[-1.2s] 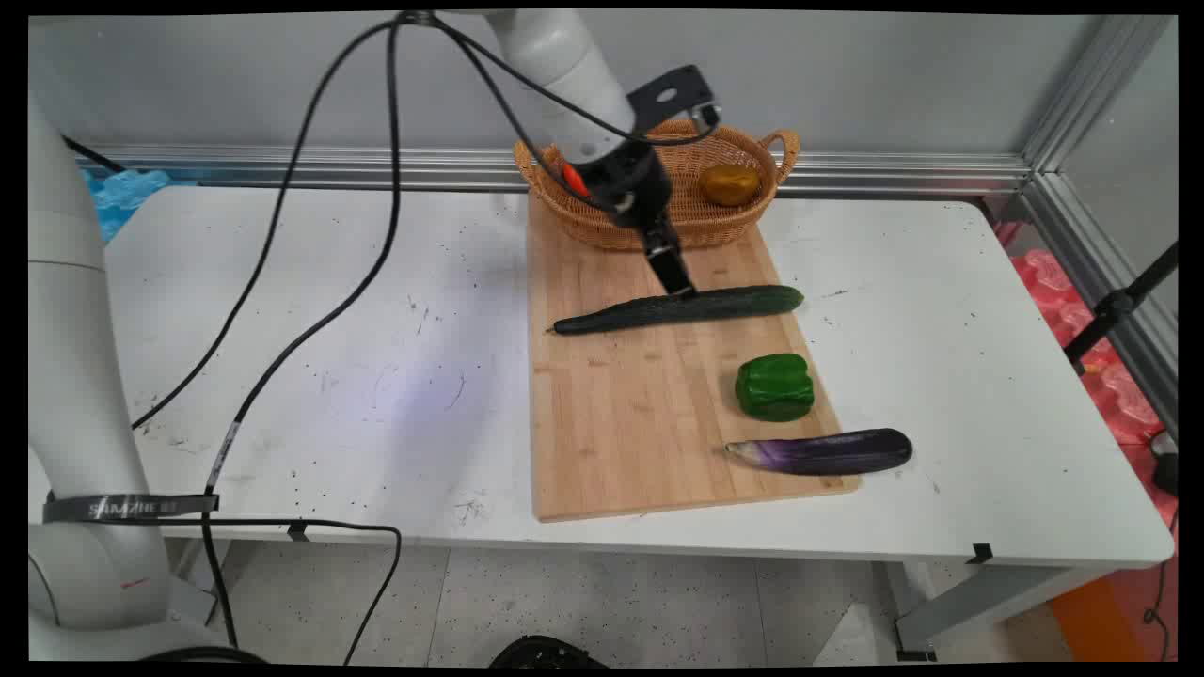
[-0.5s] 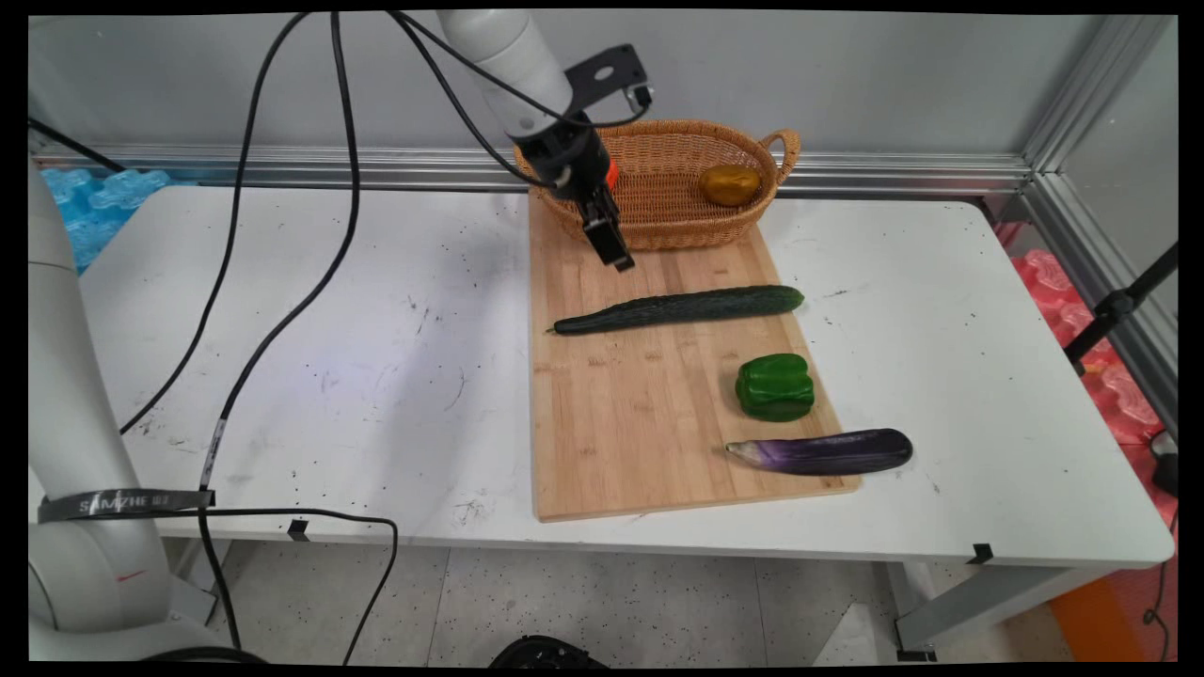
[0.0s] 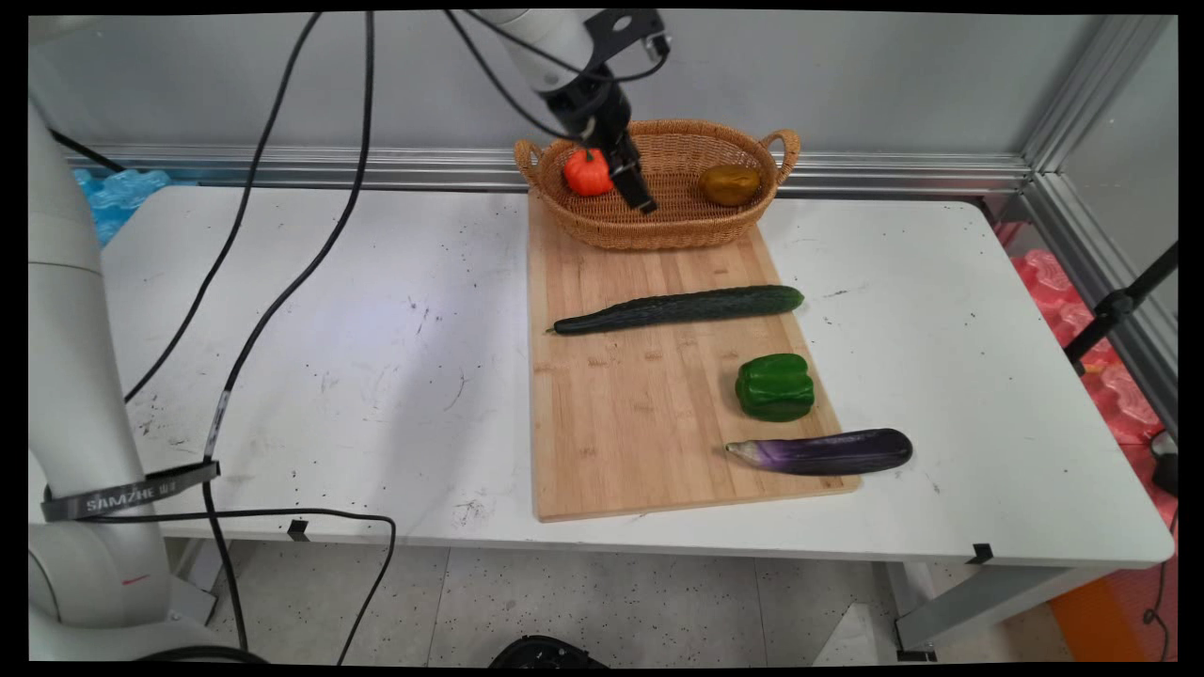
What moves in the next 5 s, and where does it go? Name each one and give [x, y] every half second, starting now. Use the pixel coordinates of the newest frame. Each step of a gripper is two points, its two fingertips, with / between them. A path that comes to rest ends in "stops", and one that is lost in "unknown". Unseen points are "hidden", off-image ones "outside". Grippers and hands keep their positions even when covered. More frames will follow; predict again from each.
yellow-brown potato: [730, 184] [730, 184] [730, 184] [730, 184] [730, 184] [730, 184] [730, 184] [732, 178] [737, 165] [743, 158] [737, 188]
black robot gripper: [647, 213]/[643, 196] [672, 200]/[671, 179] [696, 190]/[696, 166] [710, 194]/[708, 167] [723, 198]/[719, 168] [724, 200]/[720, 172] [726, 202]/[722, 176] [728, 196]/[725, 172] [733, 184]/[728, 159] [740, 180]/[734, 154] [734, 213]/[729, 184]

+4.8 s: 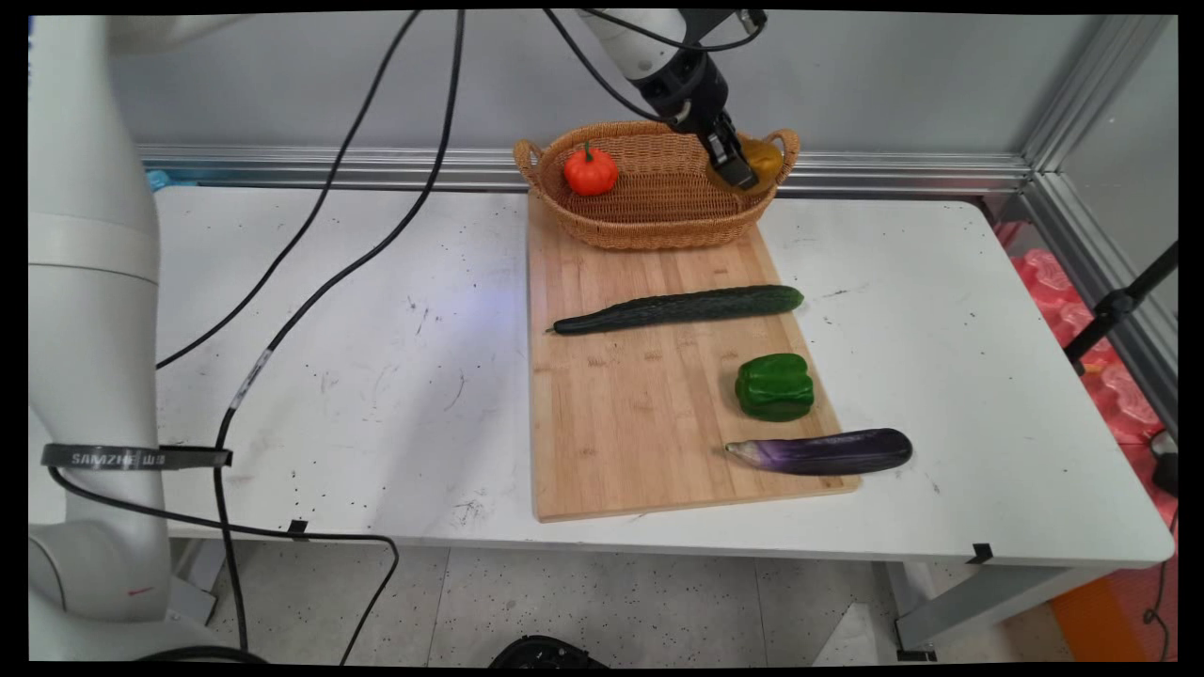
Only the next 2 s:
yellow-brown potato: [749, 162] [717, 229] [673, 298] [645, 345] [645, 363]
black robot gripper: [747, 186]/[741, 158] [713, 253]/[710, 223] [666, 319]/[666, 289] [638, 366]/[640, 336] [636, 384]/[640, 354]

